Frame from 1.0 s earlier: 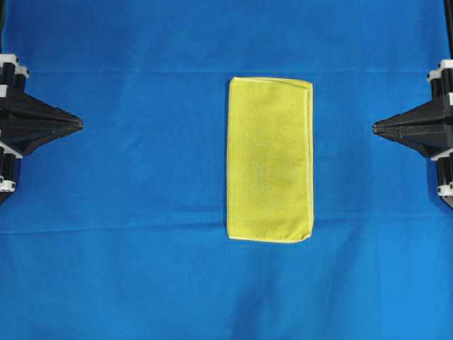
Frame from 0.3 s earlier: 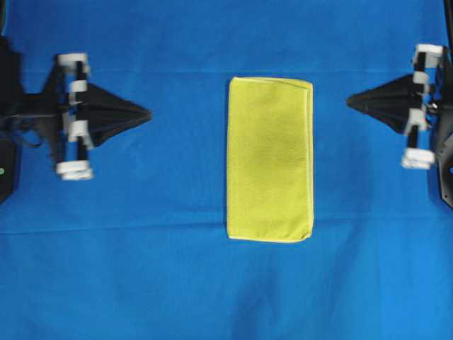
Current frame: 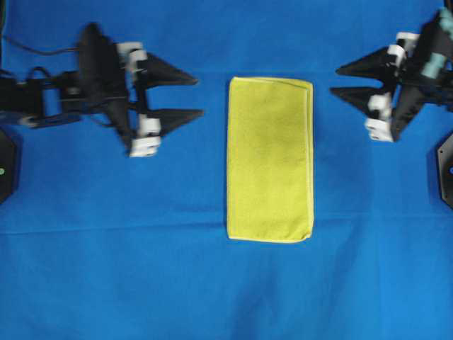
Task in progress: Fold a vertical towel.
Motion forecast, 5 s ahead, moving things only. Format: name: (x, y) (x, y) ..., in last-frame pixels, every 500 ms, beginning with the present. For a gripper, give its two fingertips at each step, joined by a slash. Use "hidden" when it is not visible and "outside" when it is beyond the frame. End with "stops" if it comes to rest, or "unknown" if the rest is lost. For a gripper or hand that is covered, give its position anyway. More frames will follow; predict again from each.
yellow towel: (270, 159) (270, 159) (269, 156) (269, 151) (270, 130) (271, 119) (272, 132) (272, 150) (271, 156) stops
robot's left gripper: (194, 77)/(200, 115) (228, 64)/(241, 101) (232, 63)/(245, 94) (237, 79)/(240, 84) (242, 48)/(244, 54) (240, 42)/(242, 48) (235, 62)/(237, 69) (231, 131)/(231, 138) (233, 171)/(233, 177) (236, 174)/(236, 181) (235, 171)/(234, 207)
robot's right gripper: (327, 100)/(340, 64) (304, 98)/(321, 64) (294, 96)/(311, 66) (300, 88)/(307, 76) (306, 67)/(313, 55) (306, 53)/(314, 41) (320, 74)/(326, 60) (319, 134)/(323, 119) (313, 166)/(317, 152) (313, 170)/(316, 157) (312, 206)/(315, 169)

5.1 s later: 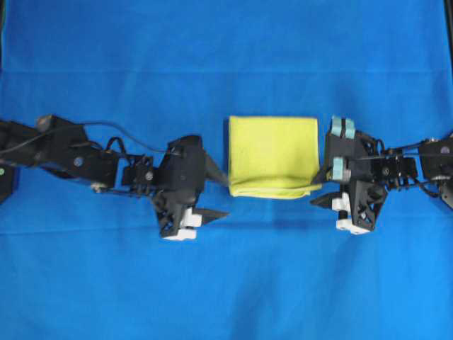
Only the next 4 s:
robot's left gripper: (231, 179)/(229, 216) (208, 172)/(202, 215) (146, 132)/(139, 180) (74, 118)/(67, 165) (55, 126)/(48, 170) (56, 122)/(49, 165) stops
robot's right gripper: (313, 212)/(315, 176) (316, 207)/(314, 166) (376, 165)/(372, 114) (414, 151)/(413, 102) (408, 146)/(410, 102) stops

